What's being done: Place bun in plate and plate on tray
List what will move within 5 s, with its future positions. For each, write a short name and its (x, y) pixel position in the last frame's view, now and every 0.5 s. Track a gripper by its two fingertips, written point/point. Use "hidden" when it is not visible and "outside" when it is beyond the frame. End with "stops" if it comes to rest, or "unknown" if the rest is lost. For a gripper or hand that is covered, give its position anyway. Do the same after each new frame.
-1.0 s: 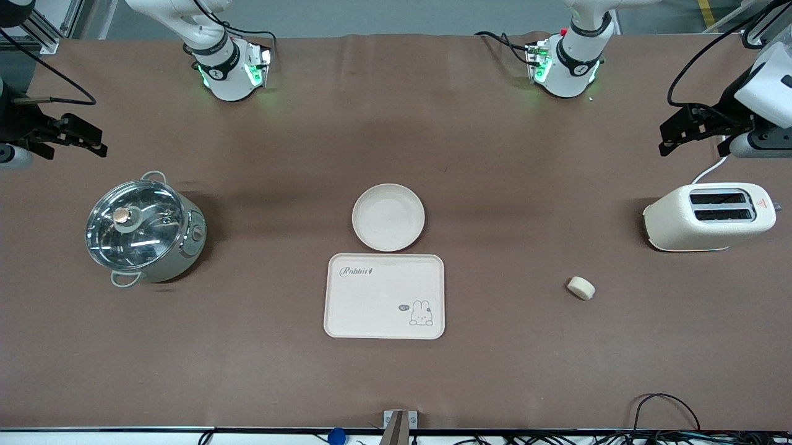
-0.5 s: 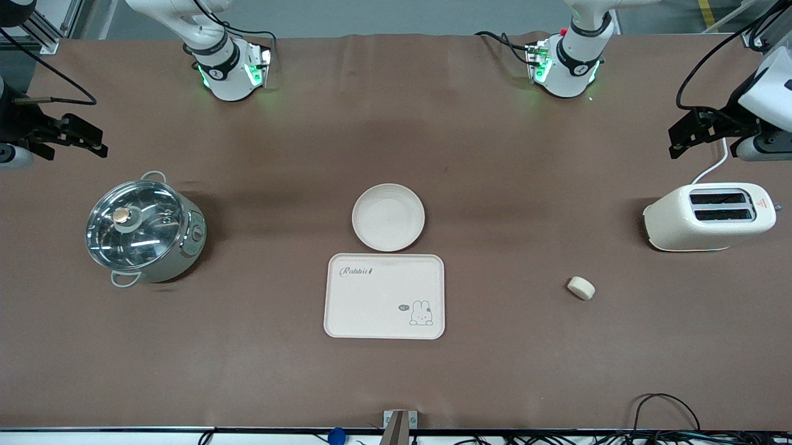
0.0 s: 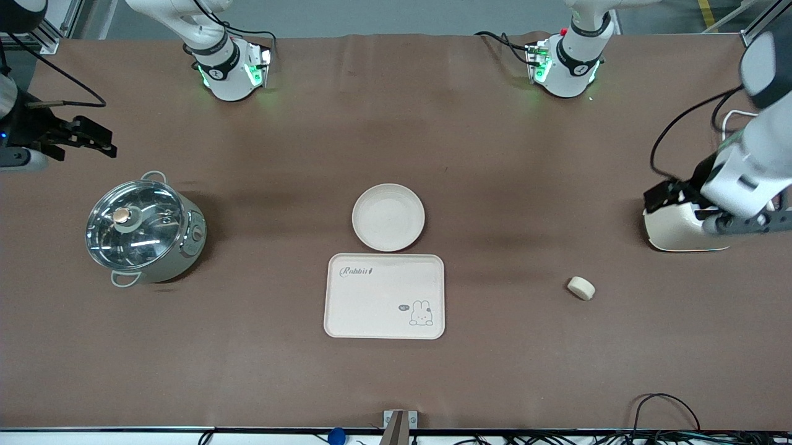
small white bun: (580, 288) (580, 288) (580, 288) (580, 288) (580, 288) (554, 284) hidden hidden hidden (407, 213) (411, 219)
robot's left gripper: (648, 211)/(695, 207) (602, 280)/(631, 259) (582, 302)/(604, 278) (572, 302)/(592, 279) (571, 297)/(586, 281) (545, 289)/(550, 285) (464, 248)/(470, 244) (418, 220)/(424, 215) (392, 215)/(405, 204) (392, 231)/(416, 210) (491, 269)/(524, 248)
robot's right gripper: (68, 157)/(116, 154) (146, 171)/(185, 163) (237, 190)/(268, 185) (306, 209)/(334, 206) (323, 210)/(351, 207) (328, 217)/(356, 216) (334, 221)/(362, 219) (337, 224)/(365, 223) (341, 220)/(369, 219) (347, 220)/(367, 219) (360, 218)/(362, 218)

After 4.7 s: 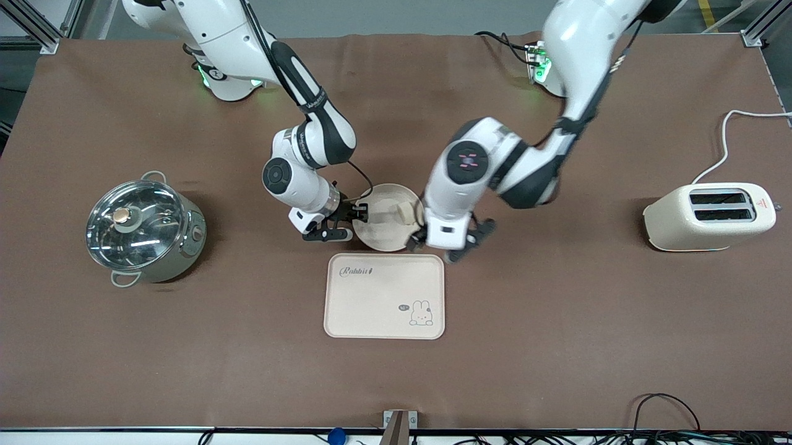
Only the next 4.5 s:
small white bun: (407, 213) (413, 222) (418, 232) (407, 263) (398, 292) (401, 300) stops
round cream plate: (389, 216) (393, 225) (398, 233) (386, 263) (376, 292) (379, 300) stops
robot's left gripper: (418, 247)/(445, 225) (537, 269)/(573, 251) (637, 216)/(687, 211) (658, 162)/(712, 162) (645, 146)/(698, 147) (646, 146)/(699, 148) (645, 146)/(698, 148) (648, 146)/(700, 148) (658, 147)/(712, 147) (661, 146)/(716, 146)
robot's right gripper: (353, 219)/(366, 218) (360, 218)/(362, 218) (366, 223)/(367, 222) (343, 263)/(344, 263) (344, 293)/(345, 293) (342, 297)/(344, 297) (328, 292)/(352, 293) (275, 302)/(308, 305) (157, 268)/(195, 271) (12, 207)/(57, 211)

